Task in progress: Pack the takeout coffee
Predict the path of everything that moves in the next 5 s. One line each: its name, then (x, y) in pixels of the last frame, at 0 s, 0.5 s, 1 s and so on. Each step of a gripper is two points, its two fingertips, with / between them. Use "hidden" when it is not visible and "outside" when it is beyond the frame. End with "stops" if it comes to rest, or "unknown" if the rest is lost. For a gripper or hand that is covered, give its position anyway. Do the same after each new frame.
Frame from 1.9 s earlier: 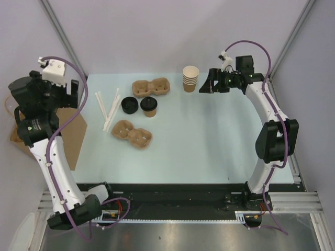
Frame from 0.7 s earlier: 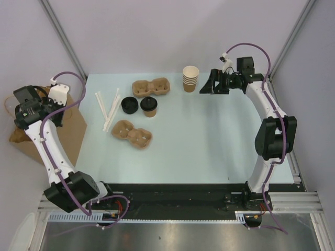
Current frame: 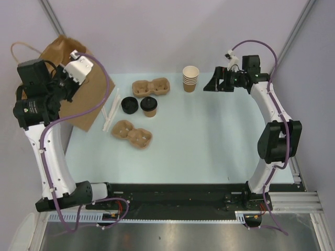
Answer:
brown paper bag: (71, 85) (148, 66) (195, 98) (203, 113) (207, 117) (208, 117) (207, 116) (211, 116) (211, 118) (214, 119) (217, 123)
robot's left gripper: (75, 82)/(75, 82) (144, 63)/(144, 63) (193, 100)/(193, 100) (197, 120)/(197, 120) (196, 123)/(196, 123) (193, 125)/(193, 125) (189, 122)/(188, 123) (188, 100)/(180, 121) (143, 71)/(153, 90) (108, 104)/(119, 105) (108, 127)/(118, 126)
robot's right gripper: (205, 89)/(215, 90) (230, 81)/(243, 82) (244, 85)/(259, 85) (223, 93)/(237, 87) (209, 77)/(222, 64) (195, 86)/(203, 73) (201, 88)/(201, 88) (210, 87)/(210, 87) (219, 88)/(219, 88) (225, 91)/(225, 91) (222, 89)/(226, 95)

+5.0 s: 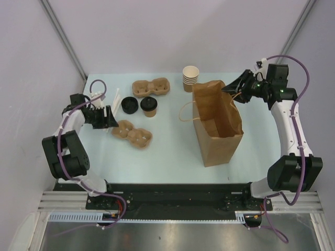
brown paper bag: (217, 123) (218, 123) (218, 124) (218, 124) (218, 124) (219, 124) (220, 123) (222, 123) (206, 122) (196, 122) (191, 121)
robot's left gripper: (108, 127)/(118, 126) (111, 129)/(117, 129) (114, 129)/(114, 129) (115, 129)/(115, 129) (115, 129)/(115, 129) (116, 130)/(116, 130) (116, 131)/(118, 131) (115, 131)/(121, 131) (114, 126)/(122, 127) (111, 128)/(120, 129) (115, 132)/(120, 133)
robot's right gripper: (222, 89)/(226, 95) (223, 81)/(233, 85) (212, 81)/(220, 68) (208, 92)/(210, 81) (208, 94)/(209, 81) (206, 90)/(206, 90) (210, 87)/(210, 87) (214, 85)/(214, 85) (206, 87)/(206, 87) (202, 86)/(202, 86) (197, 87)/(203, 85)

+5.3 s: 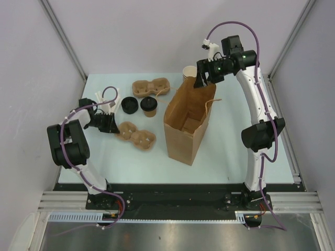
brown paper bag: (189, 121) (189, 121) (190, 120) (189, 121) (183, 122) (183, 122) (183, 122) (181, 122) stops
brown pulp cup carrier: (136, 136) (132, 135) (118, 96) (122, 66) (160, 68) (177, 94) (179, 116) (180, 127) (180, 130) stops
robot's left gripper: (117, 132)/(120, 132) (115, 130)/(115, 130) (94, 105)/(94, 105) (92, 46)/(92, 46) (148, 48)/(148, 48) (171, 74)/(171, 74) (178, 97)/(178, 97) (181, 106)/(181, 106) (181, 110)/(181, 110) (180, 112)/(180, 112) (179, 112)/(179, 112)
robot's right gripper: (195, 87)/(206, 83) (196, 90)/(207, 85) (200, 89)/(200, 89) (195, 87)/(195, 87) (187, 89)/(187, 89) (185, 89)/(185, 89) stops

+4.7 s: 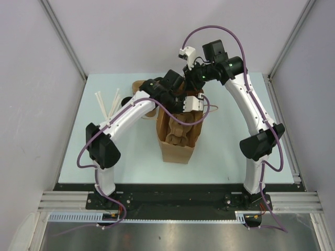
brown paper bag: (180, 122) (180, 122) (177, 121) (178, 121) (181, 121) (183, 117) (188, 121) stops
brown pulp cup carrier: (180, 131) (179, 131) (176, 131) (176, 130) (177, 130) (182, 127) (186, 131) (187, 134) stops
robot's left gripper: (179, 112)/(179, 113) (179, 113)/(179, 113) (178, 113)/(178, 116) (180, 105)/(180, 114) (182, 90)/(182, 103) (137, 52)/(153, 65) (125, 78)/(142, 82) (139, 94)/(154, 99) (141, 98)/(156, 102) (141, 100)/(156, 105) (142, 102)/(156, 106)
robot's right gripper: (184, 89)/(184, 89) (184, 88)/(184, 88) (185, 88)/(185, 88) (184, 88)/(184, 88) (186, 87)/(186, 87) (199, 85)/(199, 85) (209, 93)/(209, 93) (215, 97)/(220, 96) (214, 98)/(228, 96) (217, 92)/(233, 89) (217, 85)/(232, 81)

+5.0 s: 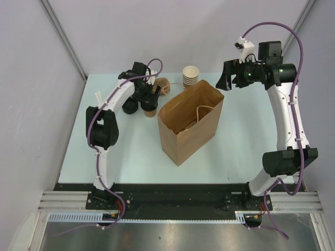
brown paper bag: (189, 122) (189, 122) (189, 122) (189, 123) (189, 123) (190, 122) (191, 119) (181, 114) (174, 113) (171, 119) (168, 124)
brown pulp cup carrier: (187, 134) (187, 134) (187, 134) (187, 134) (187, 134) hidden (190, 129) (185, 123) (178, 121) (172, 127) (170, 131)
coffee cup with black lid: (149, 107) (149, 107) (149, 107) (150, 108) (150, 108) (145, 101) (142, 89) (137, 73) (148, 85) (161, 112) (160, 127)
robot's left gripper: (142, 102)/(156, 106) (142, 102)/(154, 105) (142, 101)/(154, 105) (144, 101)/(155, 106) (143, 102)/(155, 106) (139, 95)/(151, 100) (135, 83)/(147, 89) (127, 67)/(141, 76) (136, 73)/(147, 90) (156, 103)/(162, 122) (161, 115)/(165, 133)
robot's right gripper: (217, 86)/(232, 82) (213, 80)/(227, 72) (199, 80)/(206, 64) (190, 96)/(189, 77) (188, 100)/(185, 86) (187, 92)/(187, 92) (195, 92)/(195, 92) (195, 92)/(195, 92) (190, 93)/(190, 93) (186, 102)/(186, 102) (183, 105)/(183, 105)

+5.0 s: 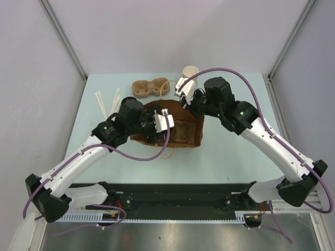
brown paper bag: (167, 124) (169, 134) (168, 134) (167, 133) (167, 134) (167, 135) (164, 132) (168, 126) (172, 115) (175, 109) (176, 106)
coffee cup with black lid: (160, 127) (160, 131) (166, 132) (172, 132) hidden hidden hidden hidden hidden hidden hidden
robot's left gripper: (161, 115)/(165, 133) (159, 124)/(162, 141) (167, 125)/(169, 143) (172, 124)/(172, 141) (176, 123)/(175, 140) (176, 120)/(175, 137) (176, 121)/(175, 137) (177, 118)/(176, 134) (178, 116)/(177, 131) (178, 113)/(177, 127) (178, 112)/(178, 125)
robot's right gripper: (183, 105)/(183, 105) (181, 112)/(181, 112) (180, 113)/(180, 113) (180, 113)/(180, 113) (179, 114)/(179, 114) (178, 115)/(178, 115) (178, 115)/(178, 115) (180, 111)/(180, 111) (186, 102)/(186, 102) (185, 93)/(185, 93) (189, 87)/(189, 87)

